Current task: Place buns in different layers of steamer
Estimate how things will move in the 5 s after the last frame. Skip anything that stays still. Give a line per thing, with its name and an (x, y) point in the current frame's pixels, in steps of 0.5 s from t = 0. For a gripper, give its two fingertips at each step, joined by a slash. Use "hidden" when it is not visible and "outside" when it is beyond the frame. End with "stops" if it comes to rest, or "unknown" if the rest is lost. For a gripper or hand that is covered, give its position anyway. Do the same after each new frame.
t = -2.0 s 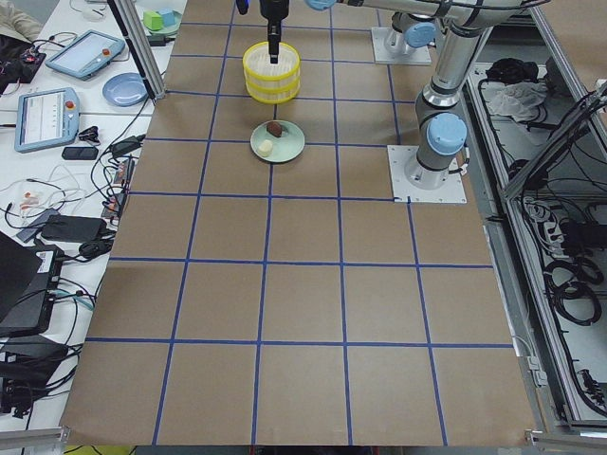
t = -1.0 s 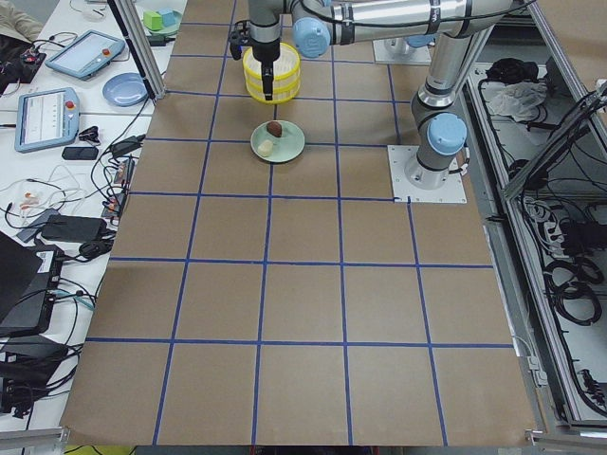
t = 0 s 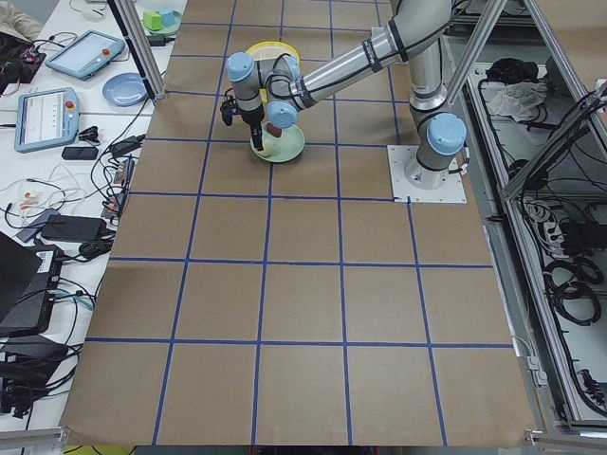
cream bun: (266, 147) (266, 147) (266, 147) (266, 147) (265, 147) (265, 147) (265, 147) (260, 140) (259, 122) (267, 98) (274, 75)
yellow steamer layer: (271, 65) (271, 65) (271, 65) (271, 65) (273, 65) (276, 64) (279, 64) (278, 55) (276, 42) (276, 33) (276, 23)
robot's left gripper: (261, 150)/(260, 131) (262, 155)/(260, 137) (263, 156)/(261, 139) (264, 156)/(262, 139) (264, 154)/(263, 143) (264, 150)/(264, 148) (264, 150)/(264, 148) (259, 143)/(259, 142) (254, 125)/(254, 123) (264, 93)/(263, 92) (273, 75)/(273, 73)
robot's right gripper: outside outside outside outside outside (281, 42)/(282, 30) (280, 51)/(281, 46) (279, 47)/(279, 46) (278, 21)/(279, 20) (278, 7)/(278, 6) (279, 9)/(279, 8)

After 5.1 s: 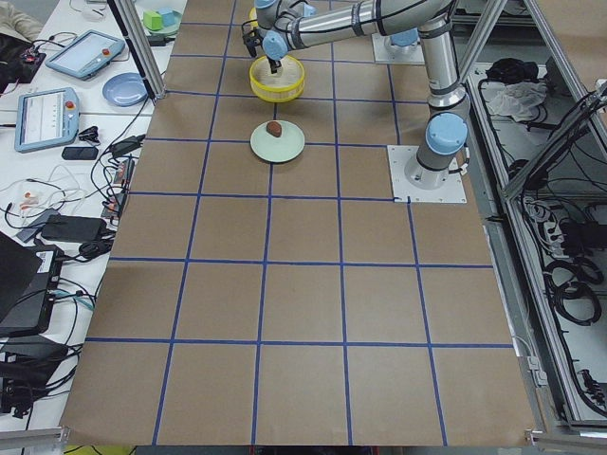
brown bun: (274, 128) (274, 128) (274, 128) (274, 128) (274, 128) (274, 128) (274, 128) (274, 129) (274, 129) (271, 127) (268, 112)
yellow steamer layer: (276, 22) (276, 22) (276, 22) (276, 24) (275, 38) (275, 50) (275, 61) stops
robot's left gripper: (274, 74)/(273, 73) (278, 77)/(274, 71) (279, 79)/(272, 67) (273, 81)/(267, 67) (264, 111)/(263, 96) (276, 131)/(277, 115) (276, 135)/(276, 120) (276, 136)/(276, 121) (275, 133)/(275, 125) (273, 128)/(273, 127) (268, 119)/(268, 117)
robot's right gripper: (279, 9)/(279, 8) (279, 10)/(279, 9) (278, 10)/(279, 9) (279, 13)/(279, 12) (278, 27)/(279, 26) (276, 43)/(276, 42) (276, 48)/(276, 46) (278, 49)/(278, 47) (281, 52)/(281, 49) (281, 56)/(281, 45) (276, 17)/(277, 4)

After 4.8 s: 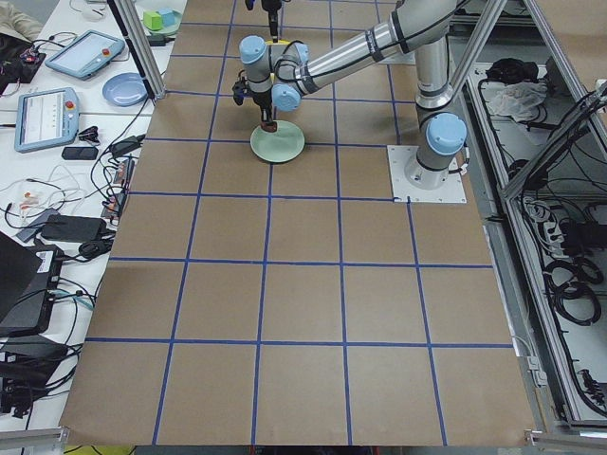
brown bun: (269, 125) (266, 96) (266, 71) (273, 57) (277, 54) (276, 73) stops
robot's left gripper: (270, 125)/(270, 124) (265, 103)/(265, 102) (270, 64)/(270, 63) (278, 47)/(278, 46) (278, 50)/(277, 48) (279, 59)/(273, 47) (273, 62)/(268, 44) (264, 71)/(264, 53) (270, 69)/(270, 50) (277, 66)/(277, 47) (283, 69)/(283, 51)
robot's right gripper: (276, 42)/(277, 29) outside outside stops

